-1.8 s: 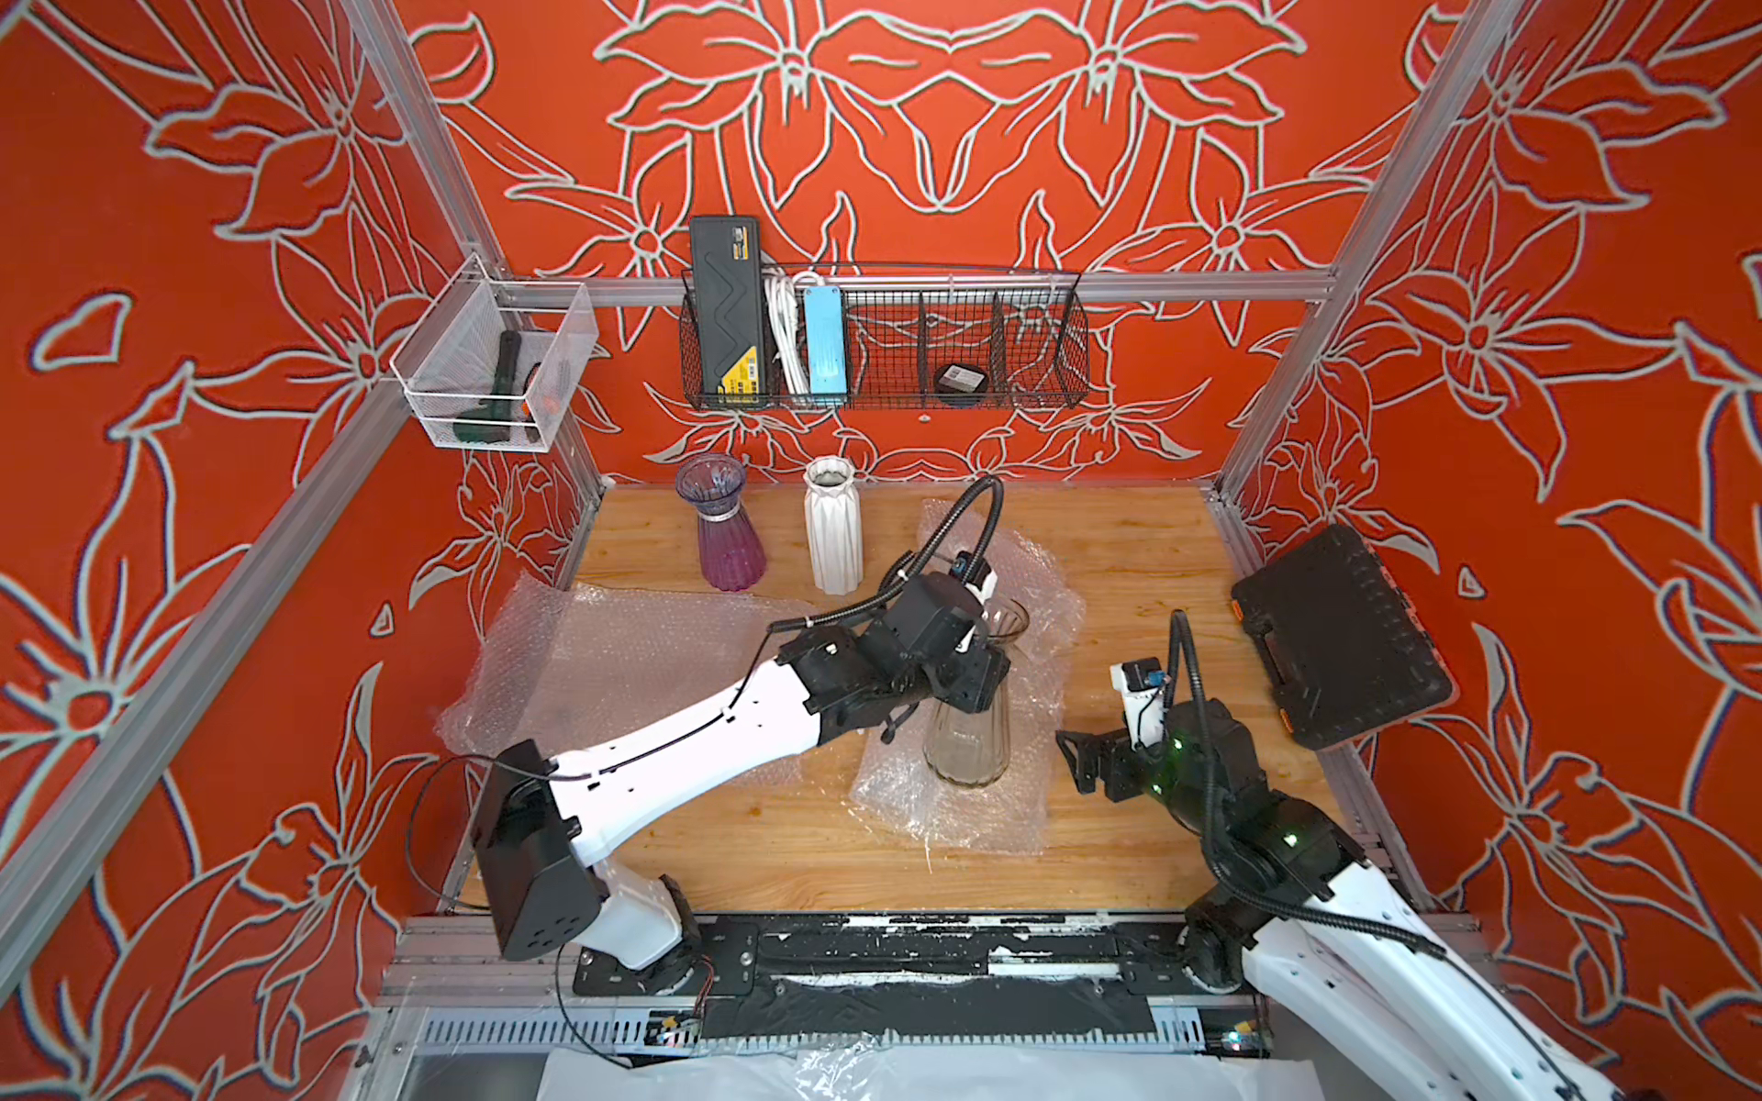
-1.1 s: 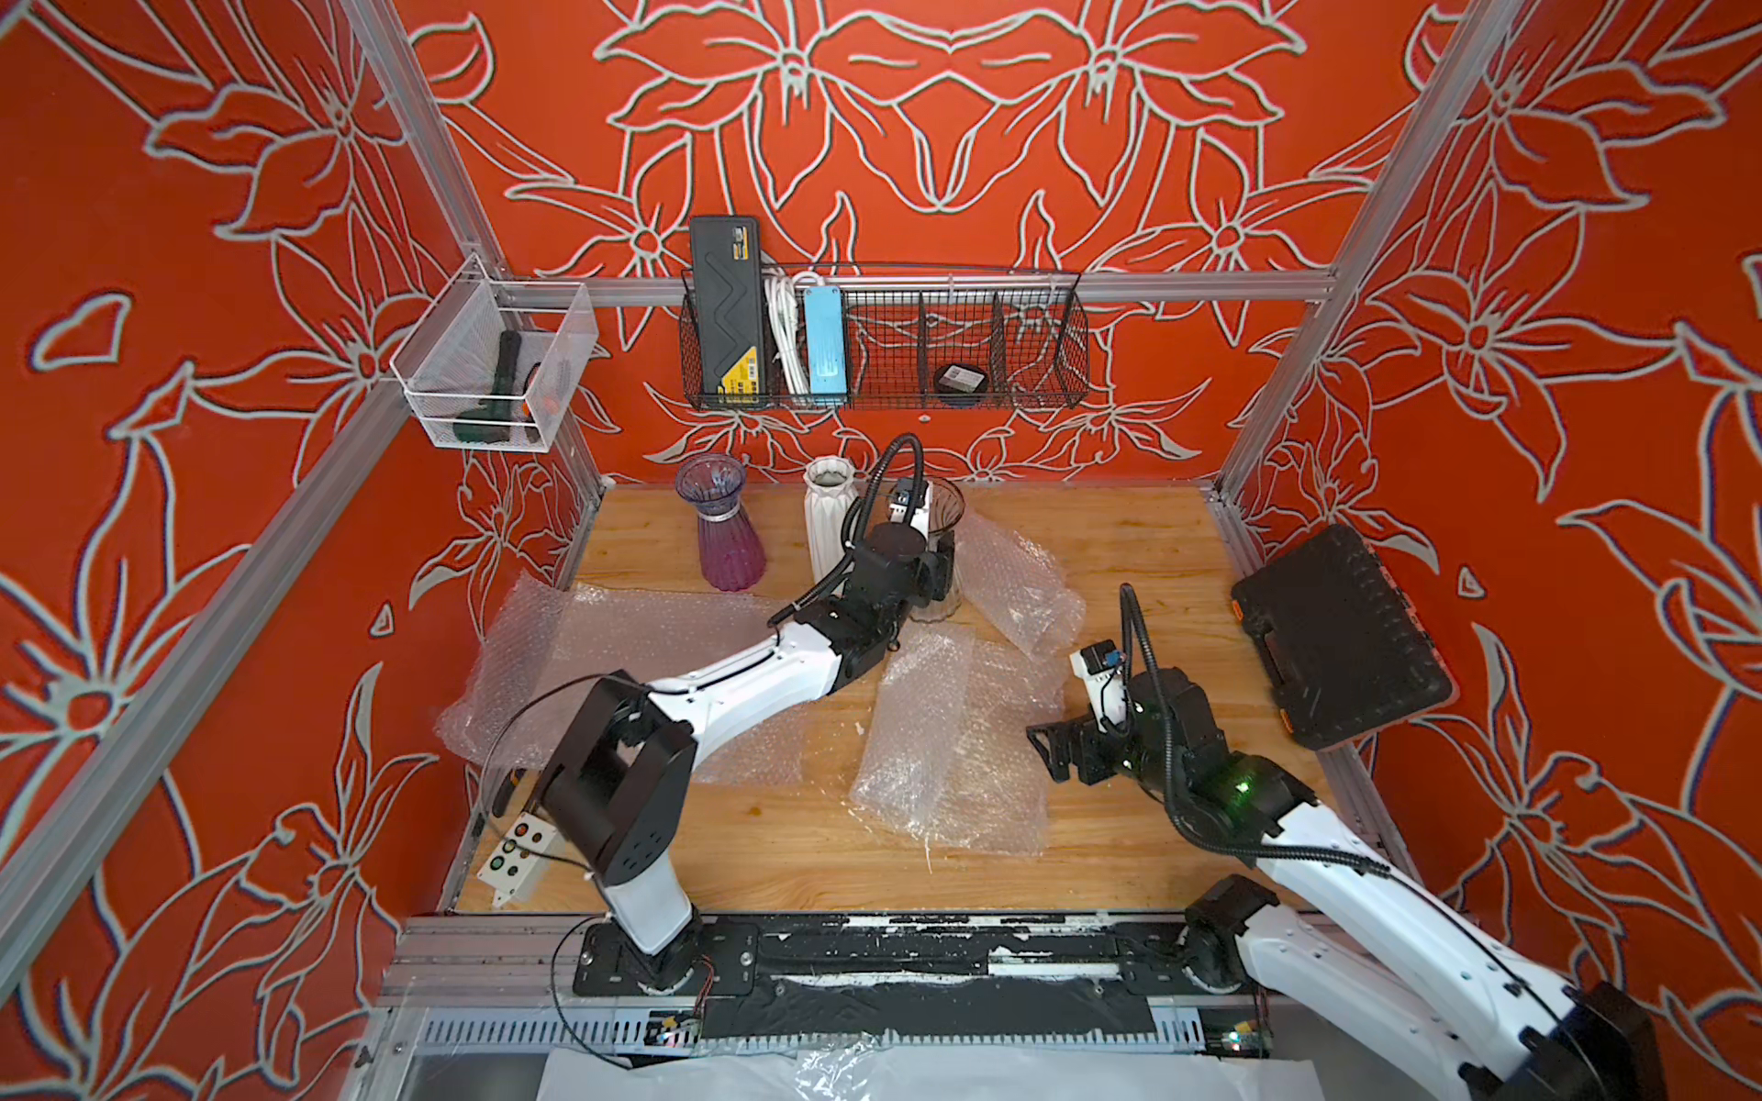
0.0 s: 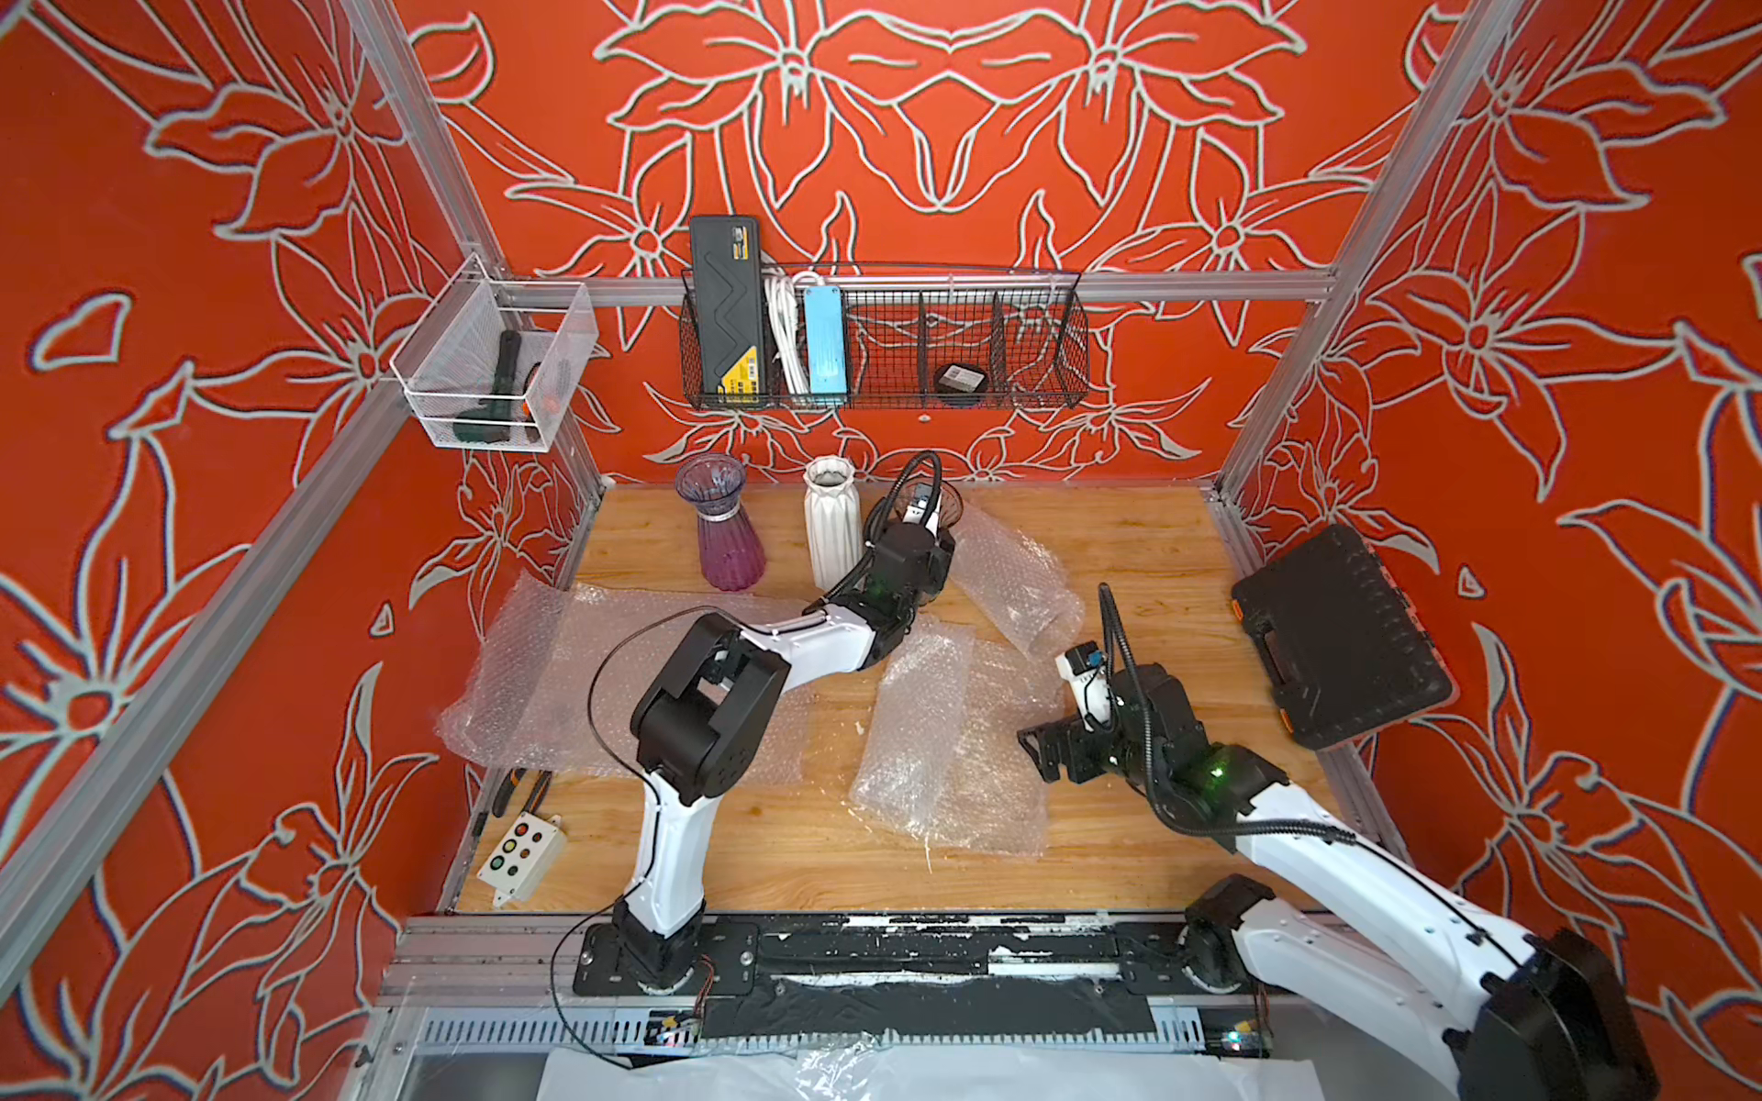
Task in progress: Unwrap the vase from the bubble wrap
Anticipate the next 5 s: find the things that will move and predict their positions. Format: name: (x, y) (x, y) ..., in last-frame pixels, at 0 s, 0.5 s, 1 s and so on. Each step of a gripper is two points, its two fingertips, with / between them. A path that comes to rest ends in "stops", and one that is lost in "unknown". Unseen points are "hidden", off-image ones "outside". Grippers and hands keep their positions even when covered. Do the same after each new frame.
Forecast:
left gripper: (953, 539)/(914, 531) (964, 534)/(914, 523) (961, 531)/(911, 523) (963, 545)/(914, 534) (959, 548)/(910, 537) (958, 544)/(910, 535) (960, 538)/(909, 530) (957, 535)/(905, 527) (949, 538)/(898, 530) (939, 545)/(889, 537) (917, 608)/(886, 608)

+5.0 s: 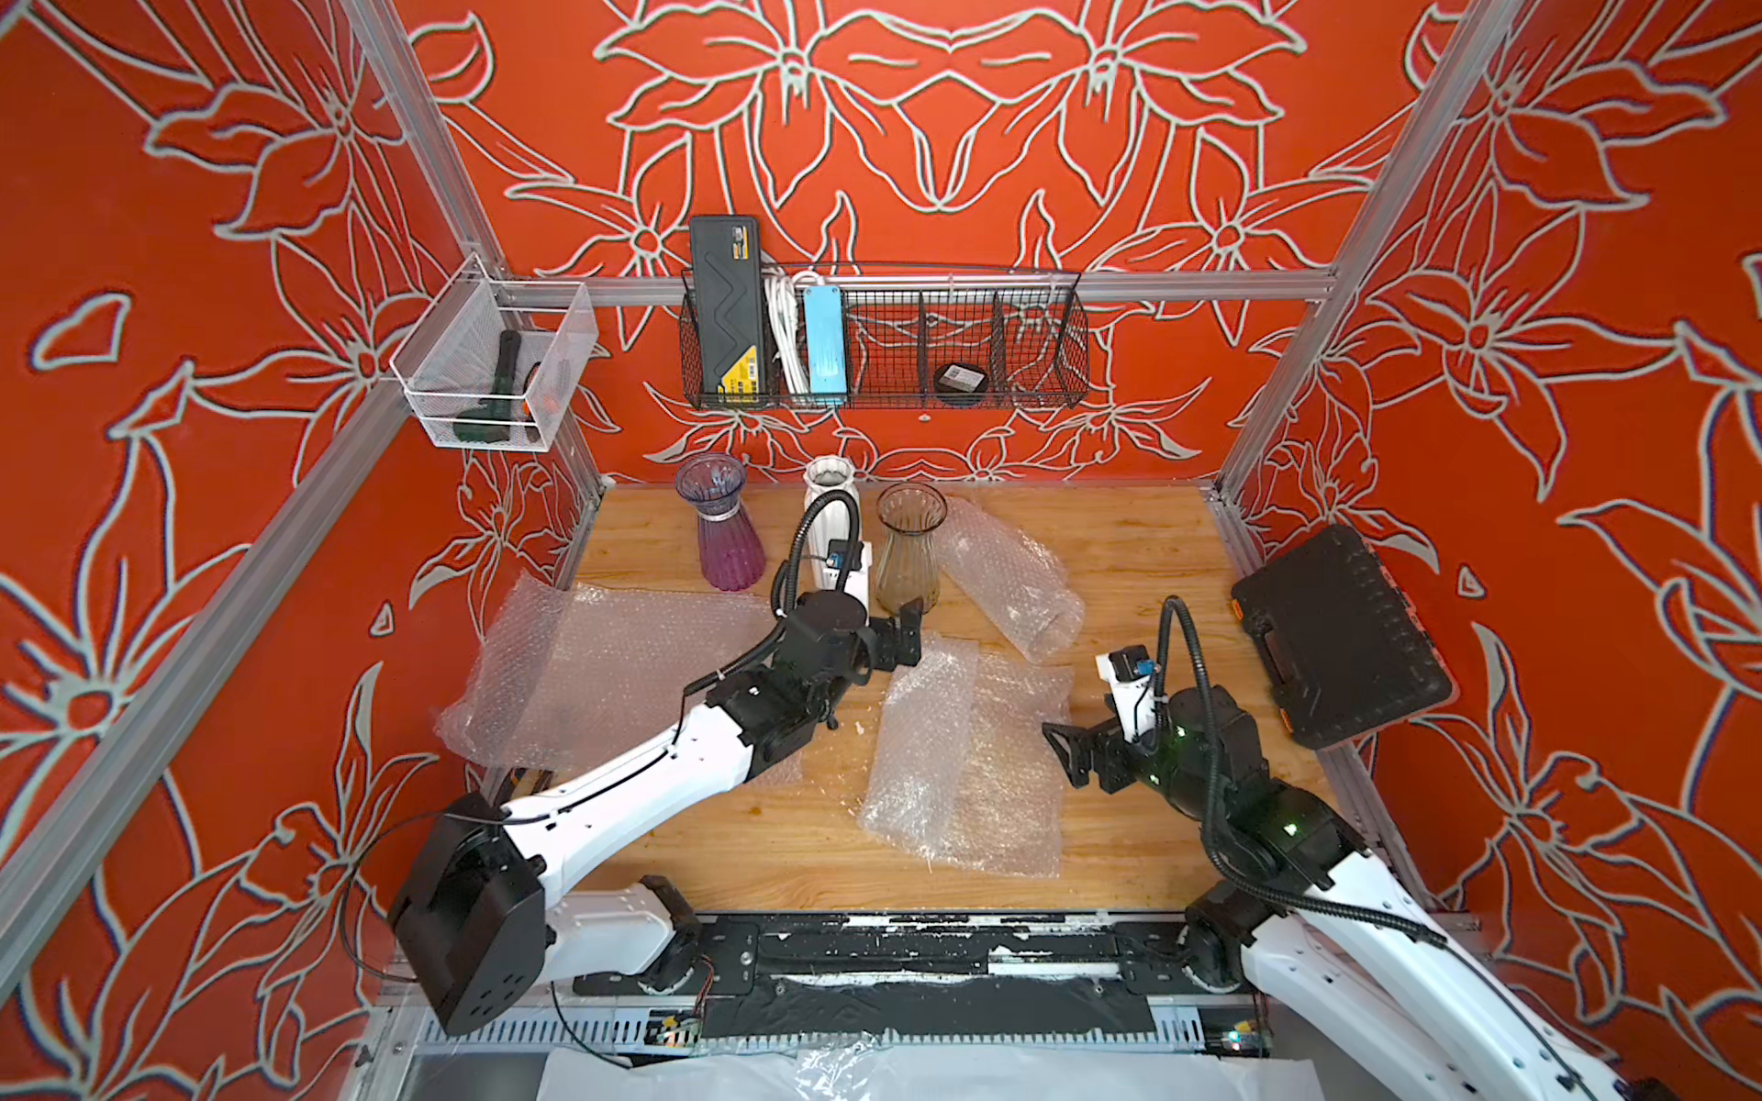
bubble wrap sheet: (966, 754) (966, 754) (972, 762) (903, 710) (787, 672) (763, 674) (739, 676) stops
left gripper: (917, 608)/(886, 608) (906, 760)/(900, 740) (898, 772)/(896, 753) (831, 710)/(827, 689) (738, 672)/(727, 650) (753, 674)/(744, 644) (767, 676)/(761, 639) (819, 730)/(834, 682) (832, 777)/(873, 719) stops
right gripper: (1074, 784)/(1041, 724) (1088, 790)/(1054, 727) (1090, 792)/(1056, 727) (1092, 787)/(1059, 721) (1093, 782)/(1060, 713) (1089, 774)/(1057, 710) (1085, 767)/(1054, 707) (1070, 738)/(1046, 687) (1052, 657)/(1038, 624) (1049, 643)/(1036, 616) (1057, 630)/(1049, 606)

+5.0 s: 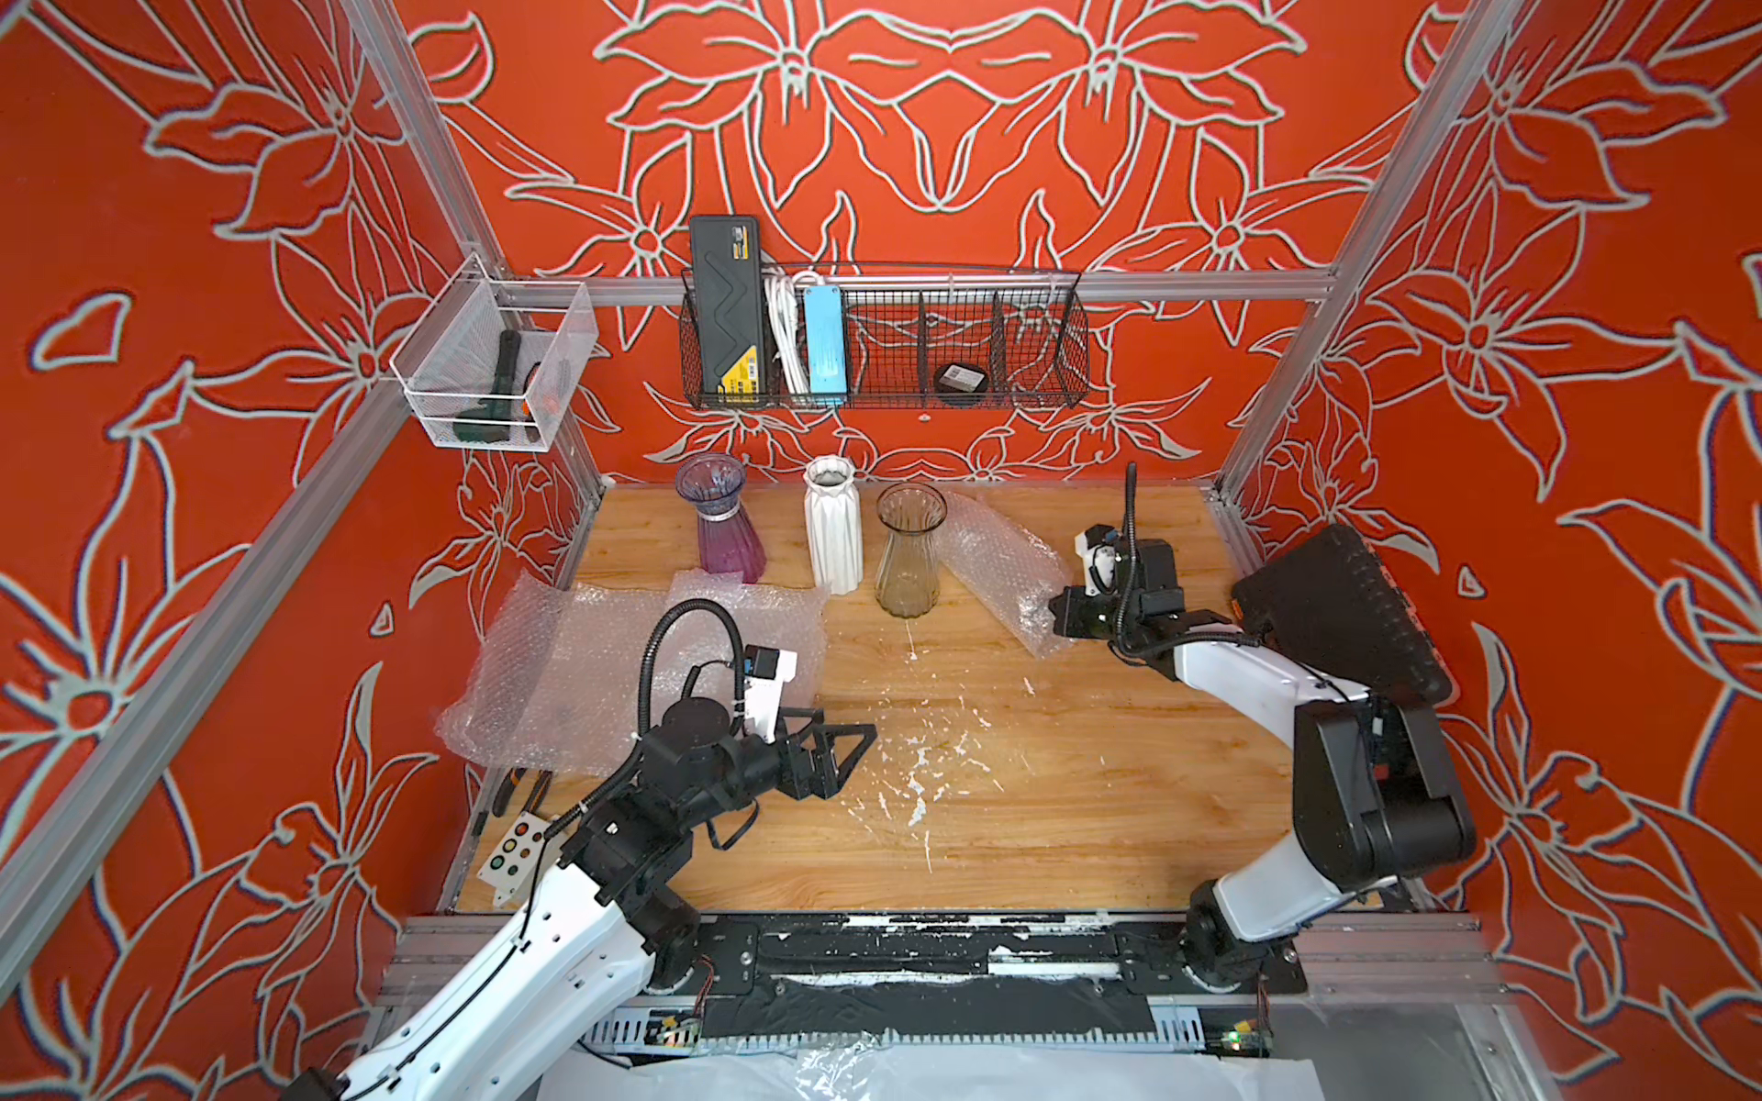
bubble wrap sheet: (1010, 575) (1063, 597) (1093, 669) (1085, 699) (1063, 710) (1054, 713) stops
clear glass vase: (1013, 578) (1063, 597) (1093, 669) (1085, 699) (1063, 707) (1054, 709) stops
left gripper: (837, 784)/(878, 727) (837, 784)/(878, 729) (851, 760)/(886, 707) (842, 760)/(878, 702) (845, 760)/(881, 705) (886, 769)/(924, 722) (928, 779)/(966, 740) (980, 809)/(1019, 773) (1002, 812)/(1043, 782) (1007, 808)/(1036, 784) (1007, 791)/(1021, 779)
right gripper: (1057, 630)/(1049, 606) (1107, 652)/(1112, 622) (1096, 732)/(1093, 688) (1085, 798)/(1071, 757) (1044, 831)/(1022, 795) (1050, 842)/(1020, 793) (1057, 853)/(1019, 790) (1104, 837)/(1074, 771) (1090, 848)/(1063, 793) (1085, 845)/(1063, 800) (1089, 821)/(1080, 794)

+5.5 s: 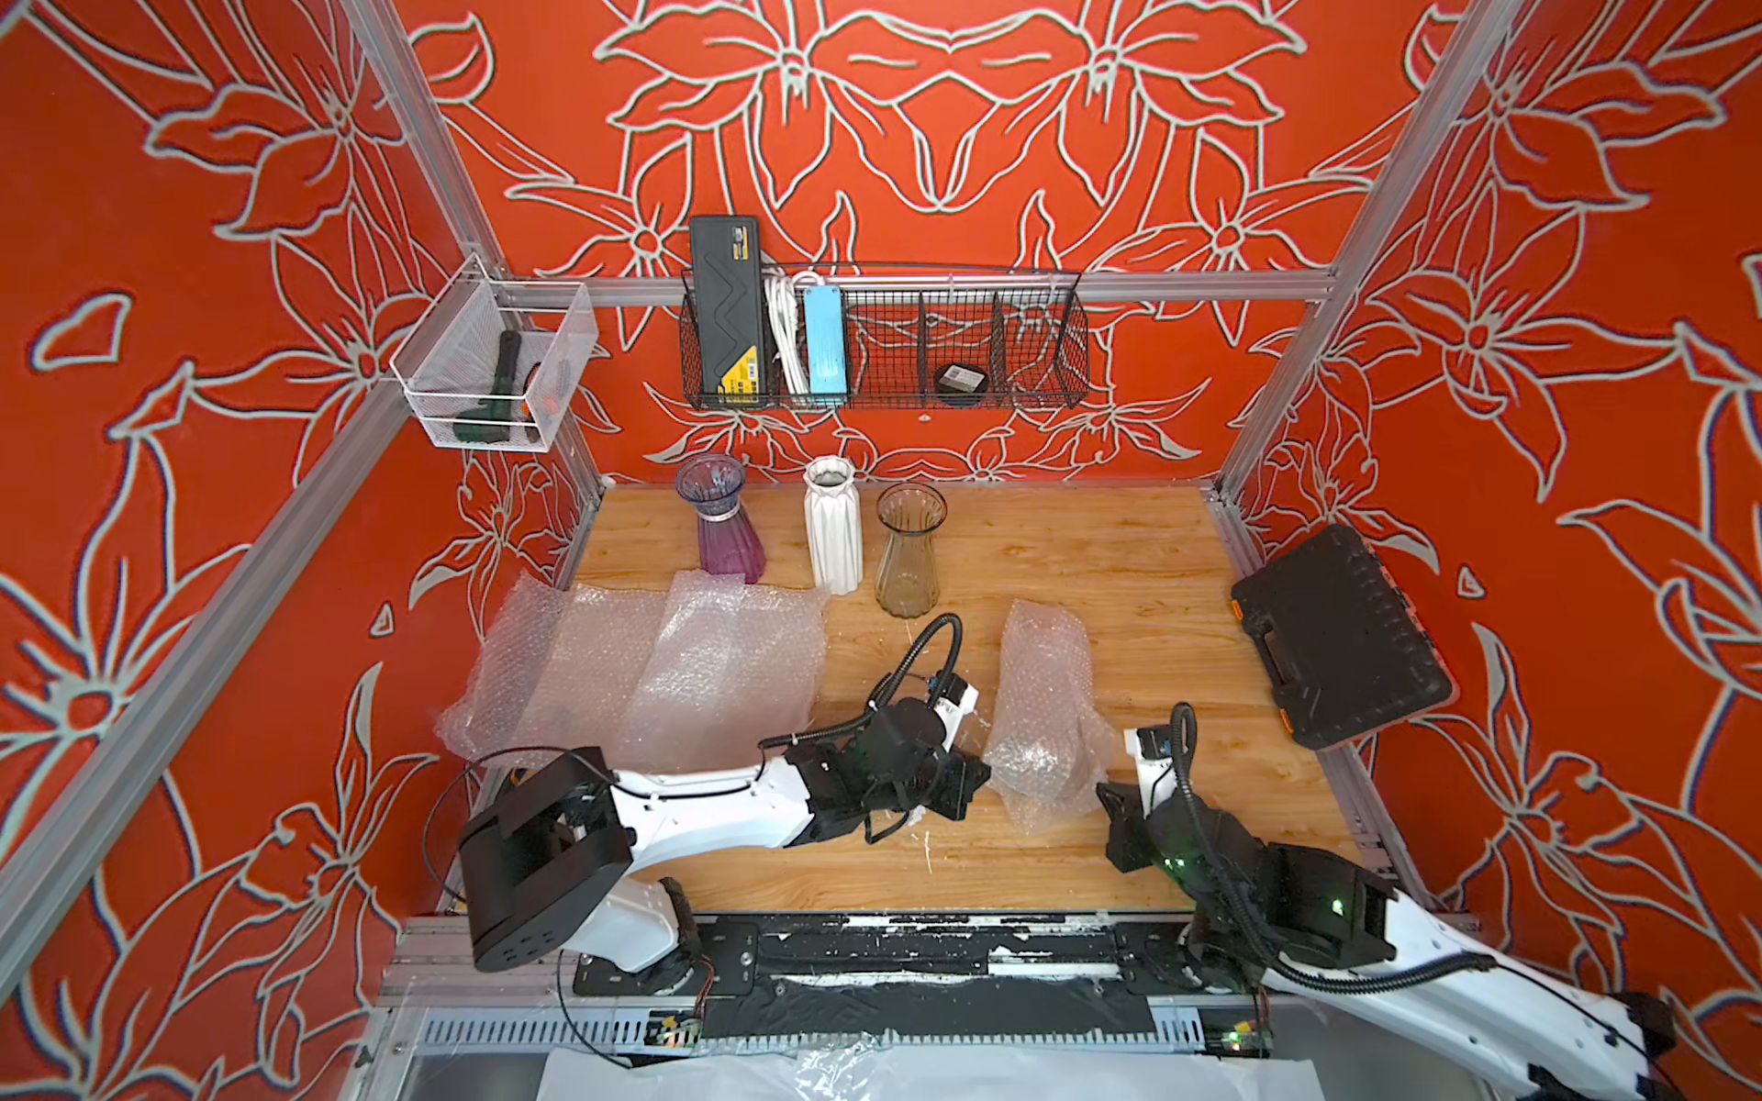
bubble wrap sheet: (1046, 724) (1021, 746) (1016, 762) (1019, 762) (1021, 762) (1024, 757) (1004, 760) (1002, 760) (1004, 760) (1009, 758) (1027, 757)
clear glass vase: (1041, 718) (1016, 738) (1016, 751) (1019, 751) (1021, 751) (1016, 751) (1021, 751) (1021, 751) (1021, 751) (1023, 750) (1040, 747)
left gripper: (980, 782)/(991, 768) (942, 801)/(955, 790) (937, 836)/(979, 796) (996, 754)/(1025, 722) (1009, 731)/(1027, 711) (972, 719)/(983, 695) (933, 713)/(944, 694) (933, 774)/(964, 734) (907, 810)/(948, 761) (882, 826)/(926, 771) (869, 826)/(913, 767)
right gripper: (1107, 809)/(1096, 784) (1096, 834)/(1074, 782) (1068, 779)/(1047, 728) (1069, 742)/(1051, 702) (1073, 733)/(1065, 702) (1092, 732)/(1089, 699) (1101, 732)/(1088, 697) (1079, 750)/(1054, 712) (1049, 739)/(1020, 710) (1013, 726)/(993, 697) (1000, 724)/(989, 686)

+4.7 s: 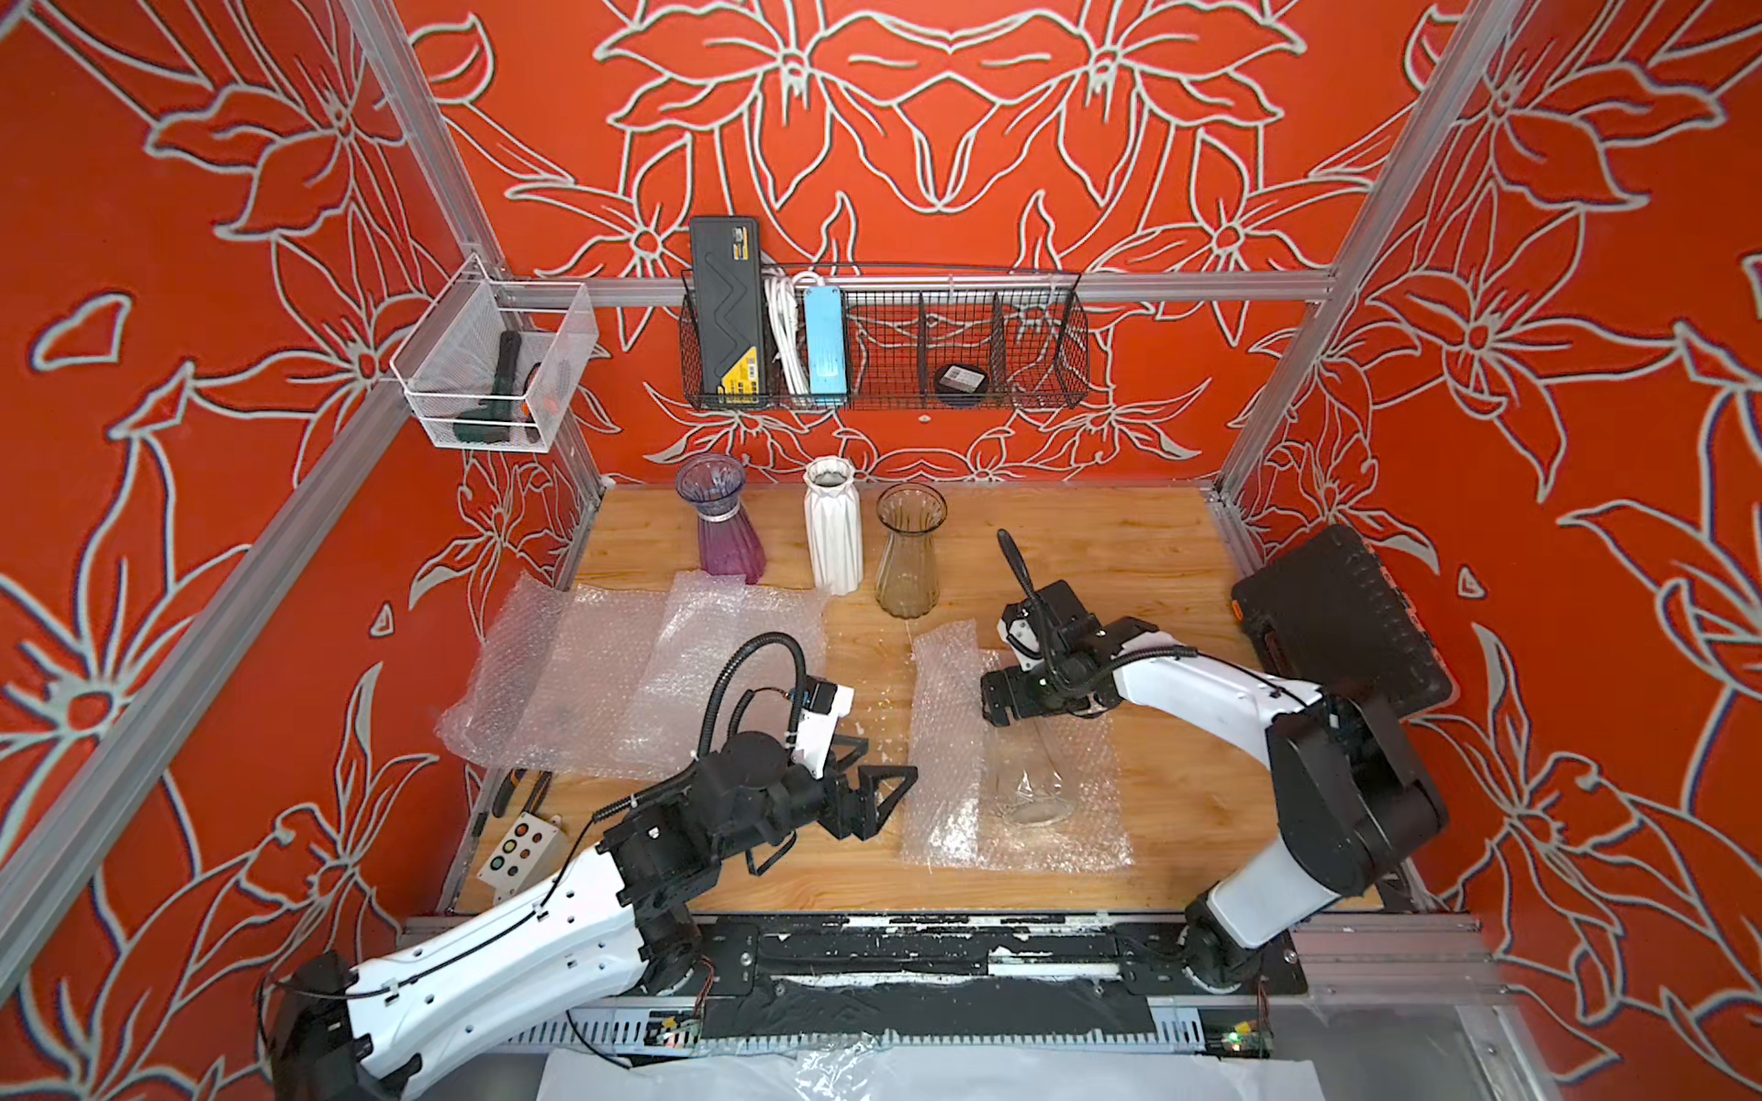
bubble wrap sheet: (1013, 757) (1032, 755) (1031, 744) (1027, 725) (1023, 716) (1018, 716) (1010, 717) (1002, 718) (991, 723) (977, 735) (972, 749)
clear glass vase: (1024, 749) (1048, 743) (1059, 735) (1072, 702) (1056, 654) (1038, 620) (1044, 601) (1051, 581) (1054, 571) (1052, 575) (1069, 598)
right gripper: (994, 724)/(983, 688) (1003, 723)/(991, 684) (1020, 717)/(1005, 680) (1054, 725)/(1033, 685) (1065, 683)/(1043, 628) (1055, 620)/(1036, 560) (1041, 596)/(1024, 549) (1027, 571)/(1012, 538) (1015, 565)/(999, 539) (1008, 586)/(986, 559) (1026, 596)/(1004, 564)

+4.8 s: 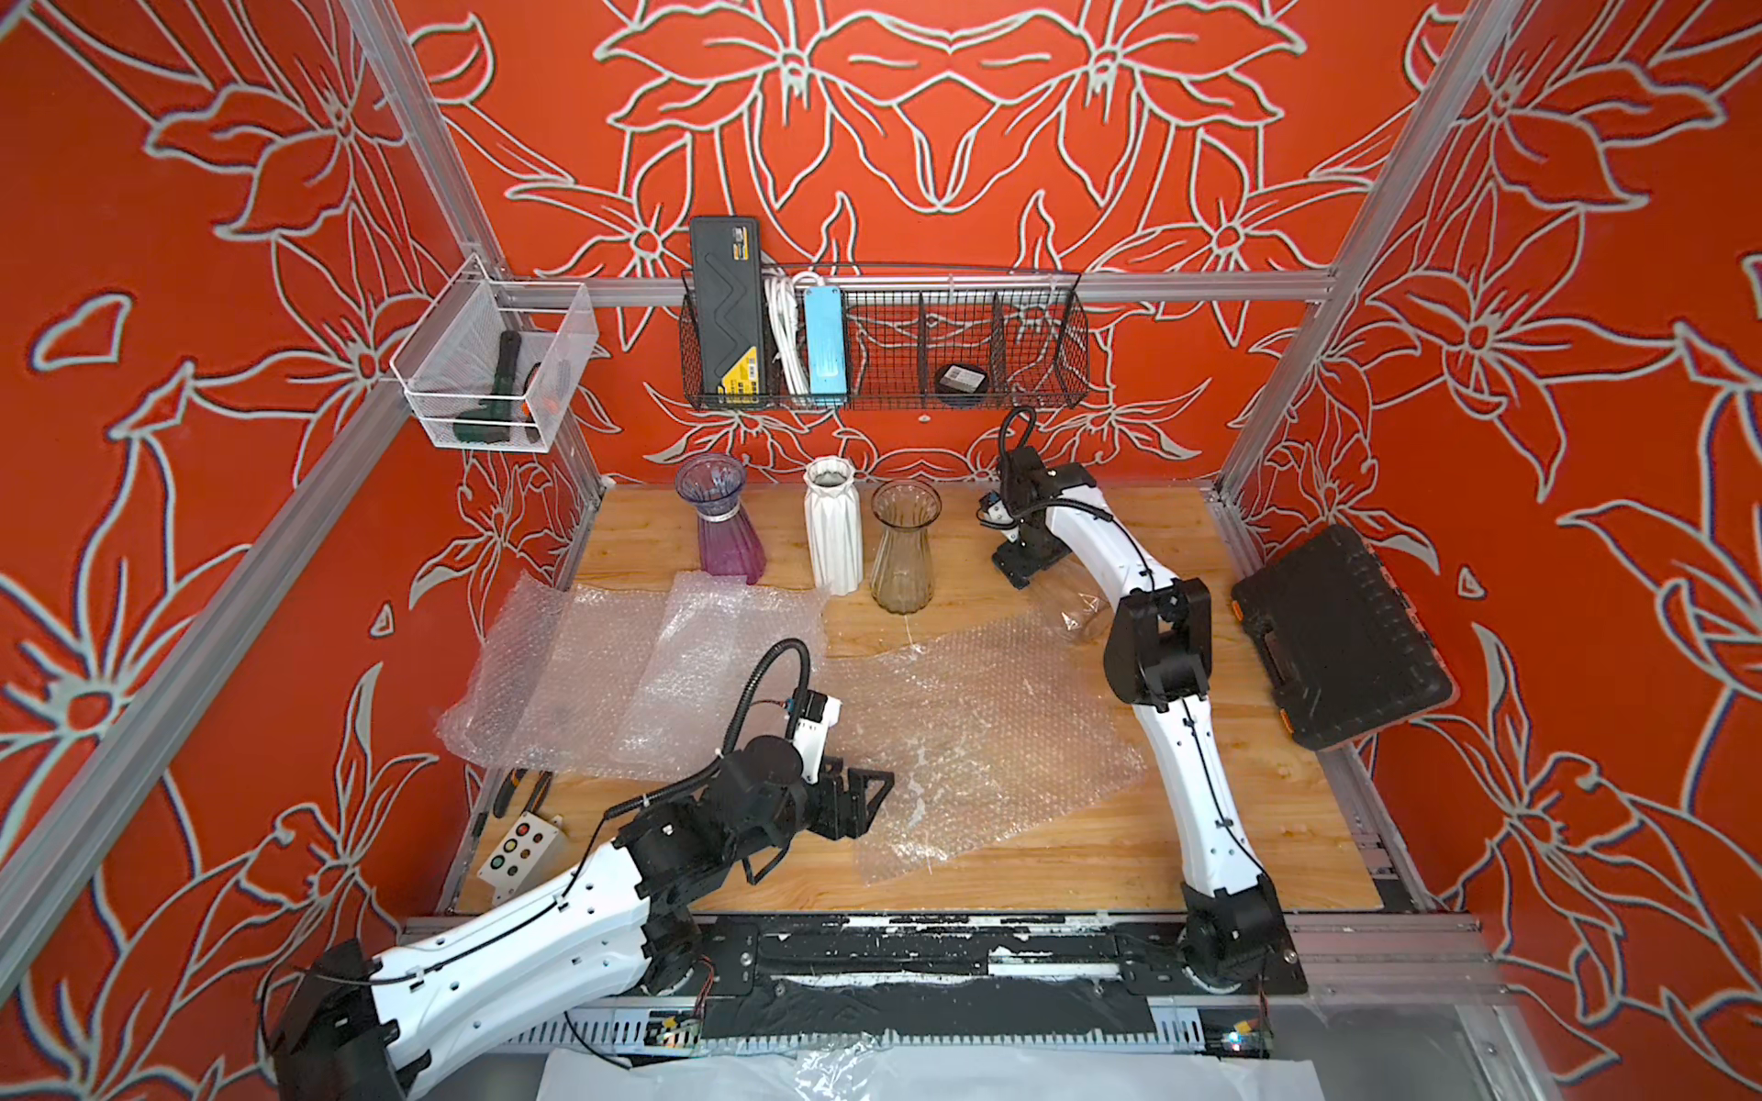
clear glass vase: (1060, 586) (1082, 617) (1085, 628) (1071, 595) (1059, 569) (1048, 552) (1041, 534) (1041, 536) (1047, 538) stops
left gripper: (862, 829)/(895, 773) (859, 826)/(892, 768) (859, 823)/(892, 768) (859, 823)/(890, 768) (863, 823)/(889, 770) (864, 817)/(888, 764) (864, 811)/(887, 757) (864, 806)/(890, 757) (864, 802)/(892, 754) (859, 792)/(883, 739) (822, 746)/(826, 684)
right gripper: (1016, 586)/(994, 556) (1041, 611)/(1019, 575) (1054, 617)/(1041, 578) (1057, 607)/(1036, 562) (1051, 586)/(1029, 537) (1041, 572)/(1019, 521) (1036, 554)/(1015, 500) (1037, 557)/(1019, 499) (1047, 568)/(1030, 506) (1071, 594)/(1053, 530) (1146, 642)/(1136, 567)

